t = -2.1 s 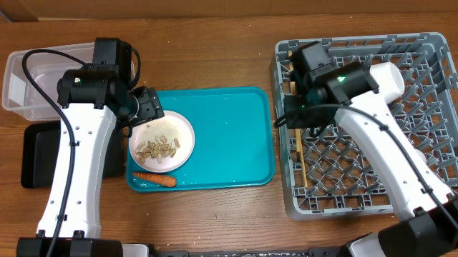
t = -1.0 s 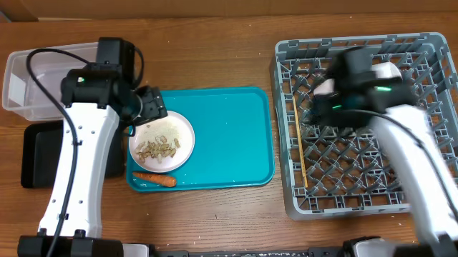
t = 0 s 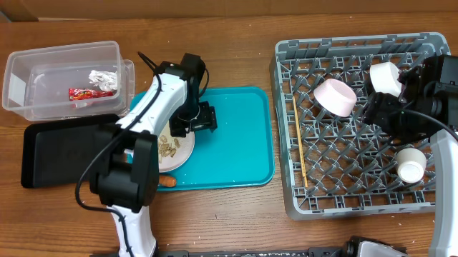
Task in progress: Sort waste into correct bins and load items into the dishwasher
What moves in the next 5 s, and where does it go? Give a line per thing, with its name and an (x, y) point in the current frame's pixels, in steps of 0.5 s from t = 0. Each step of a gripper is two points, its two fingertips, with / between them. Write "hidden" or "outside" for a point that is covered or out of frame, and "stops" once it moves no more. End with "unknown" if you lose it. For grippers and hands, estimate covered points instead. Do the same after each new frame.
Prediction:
pale pink plate: (162, 141) (162, 141) (162, 141) (162, 141) (161, 139) (156, 134) (152, 131) (135, 131) (110, 131) (90, 134) (83, 137)
rice and peanut scraps: (157, 143) (157, 143) (157, 143) (158, 143) (156, 142) (152, 139) (148, 137) (132, 137) (109, 136) (89, 141) (84, 151)
robot's left gripper: (187, 136)/(212, 131) (192, 141)/(217, 136) (187, 144)/(204, 142) (191, 139)/(201, 138) (192, 137)/(193, 137) (188, 136)/(188, 136) (181, 138)/(181, 138) (176, 132)/(176, 132) (142, 121)/(142, 121) (122, 118)/(122, 118) (104, 120)/(104, 120)

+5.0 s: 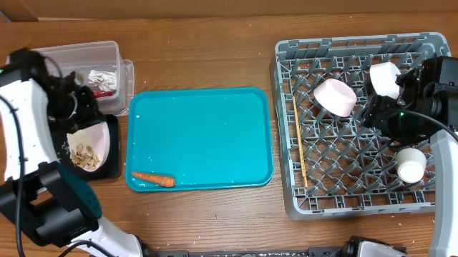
pale pink plate: (83, 137) (85, 139) (81, 128) (82, 127) (104, 128) (175, 110) (199, 125) (213, 142) stops
rice and peanut scraps: (84, 151) (83, 161) (86, 159) stops
robot's left gripper: (104, 120)/(104, 120) (89, 122)/(89, 122) (76, 115)/(76, 115) (76, 114)/(76, 114) (92, 115)/(92, 115) (187, 107)/(187, 107) (240, 140)/(240, 140) (217, 128)/(229, 129) (120, 121)/(160, 108) (110, 125)/(149, 109) (110, 125)/(149, 109)
robot's right gripper: (360, 118)/(384, 129) (360, 119)/(383, 129) (360, 119)/(384, 130) (360, 119)/(384, 130) (360, 119)/(384, 129) (360, 119)/(384, 130) (360, 119)/(384, 130) (354, 115)/(389, 131) (297, 104)/(328, 107) (233, 135)/(264, 128) (237, 147)/(251, 146)

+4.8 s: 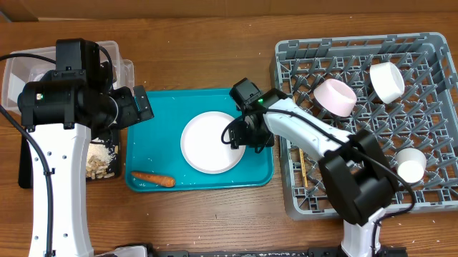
pale pink plate: (213, 142) (220, 136) (260, 101) (361, 59) (411, 58) (394, 76) (378, 91) (367, 94) (359, 97) stops
robot's left gripper: (110, 125)/(149, 109) (110, 125)/(149, 110) (110, 125)/(149, 109) (109, 124)/(148, 108) (108, 124)/(147, 108) (108, 124)/(147, 108) (108, 124)/(148, 108) (108, 124)/(148, 108) (128, 150)/(165, 133) (143, 188)/(172, 164) (143, 194)/(167, 168)
robot's right gripper: (234, 144)/(256, 143) (243, 145)/(243, 145) (290, 82)/(290, 82) (410, 74)/(411, 74) (422, 98)/(422, 98) (407, 111)/(407, 111) (362, 116)/(368, 119) (321, 99)/(358, 113) (352, 91)/(389, 110) (369, 96)/(404, 118) (365, 99)/(400, 120)

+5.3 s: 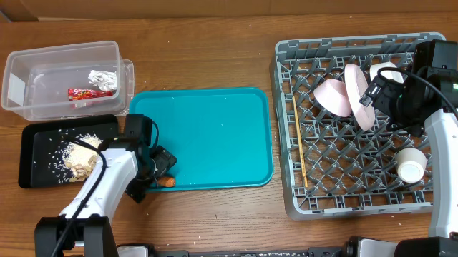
orange carrot: (154, 179) (154, 179) (154, 180) (153, 176) (126, 160) (90, 150) (87, 157) (84, 163) hidden hidden hidden
robot's left gripper: (144, 194)/(167, 168) (146, 190)/(159, 176) (147, 188)/(159, 174) (151, 181)/(156, 176) (132, 147)/(134, 145) (68, 150)/(69, 147) (77, 164)/(82, 157) (69, 156)/(84, 137) (132, 137)/(168, 129) (136, 159)/(173, 155) (123, 170)/(164, 168)
robot's right gripper: (365, 99)/(400, 120) (365, 100)/(400, 121) (365, 101)/(399, 122) (364, 102)/(399, 123) (364, 103)/(399, 124) (364, 103)/(399, 124) (364, 103)/(399, 124) (364, 102)/(399, 122) (303, 103)/(339, 105) (313, 109)/(351, 113) (338, 143)/(379, 147)

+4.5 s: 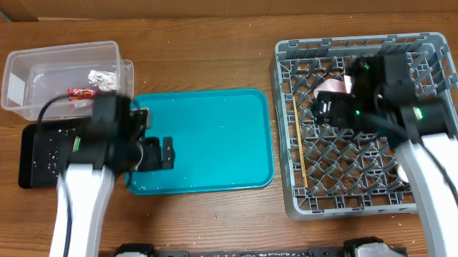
robot's left gripper: (136, 159)/(173, 155) (123, 170)/(164, 168) (124, 177)/(165, 175) (124, 177)/(165, 175) (124, 178)/(165, 175) (124, 178)/(165, 175) (124, 178)/(164, 175) (124, 178)/(165, 175) (122, 177)/(163, 175) (121, 154)/(160, 152) (121, 151)/(160, 150)
robot's right gripper: (313, 109)/(351, 113) (338, 143)/(379, 147) (339, 146)/(380, 150) (344, 149)/(387, 150) (337, 150)/(377, 147) (317, 149)/(354, 141) stops

